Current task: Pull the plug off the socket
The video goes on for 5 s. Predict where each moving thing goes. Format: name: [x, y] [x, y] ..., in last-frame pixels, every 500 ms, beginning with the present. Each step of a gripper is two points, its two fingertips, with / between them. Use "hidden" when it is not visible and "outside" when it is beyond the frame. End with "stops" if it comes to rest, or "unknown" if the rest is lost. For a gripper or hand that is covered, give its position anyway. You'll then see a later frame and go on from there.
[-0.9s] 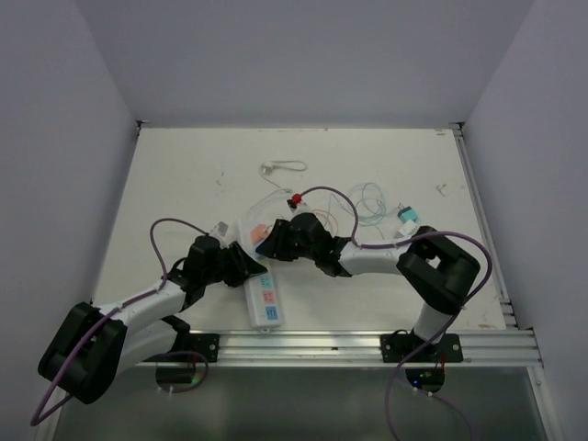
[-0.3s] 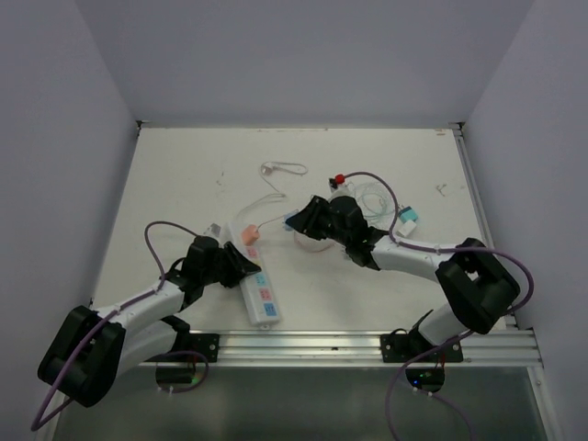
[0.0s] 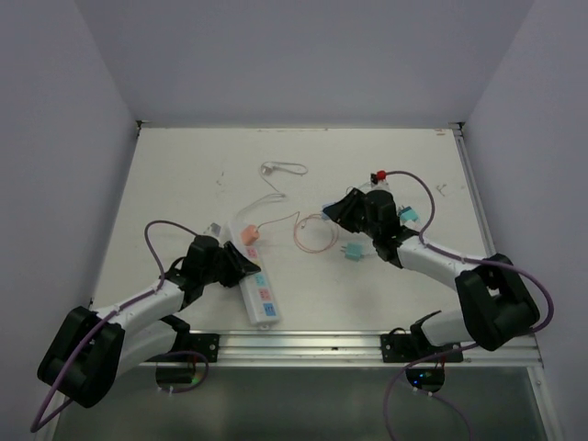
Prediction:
blue charger plug: [330, 211] [345, 218] [346, 221] [347, 228] [347, 229] [347, 229] [347, 229] hidden hidden [347, 229] [347, 229]
orange charger plug: [250, 235] [250, 235] [251, 236] [252, 236] [253, 236] [254, 236] [256, 235] [262, 230] [267, 226] [321, 202] [323, 213]
robot's right gripper: [325, 210]/[331, 214] [342, 213]/[348, 217] [342, 207]/[362, 220] [354, 190]/[379, 200] [277, 227]/[299, 229] [244, 231]/[266, 233] [248, 233]/[258, 234] [255, 233]/[261, 234] [265, 218]/[271, 219] [323, 194]/[329, 197] [331, 208]/[341, 214]

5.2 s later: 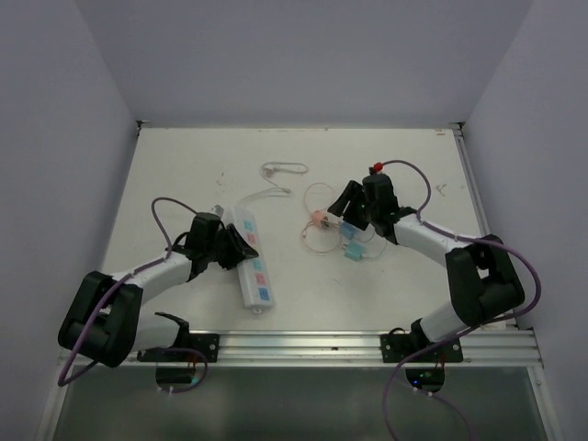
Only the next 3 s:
white power strip: [250, 258] [248, 242] [246, 231] stops
robot's left gripper: [250, 258]/[256, 253] [252, 230]/[259, 225] [233, 228]/[251, 213] [177, 220]/[203, 204] [95, 167]/[137, 151] [85, 180]/[130, 166] [78, 187]/[125, 173]
robot's right gripper: [329, 210]/[344, 217] [338, 204]/[364, 212] [365, 207]/[395, 209] [417, 204]/[456, 211] [470, 204]/[517, 214] [486, 204]/[535, 214] [478, 194]/[527, 202]

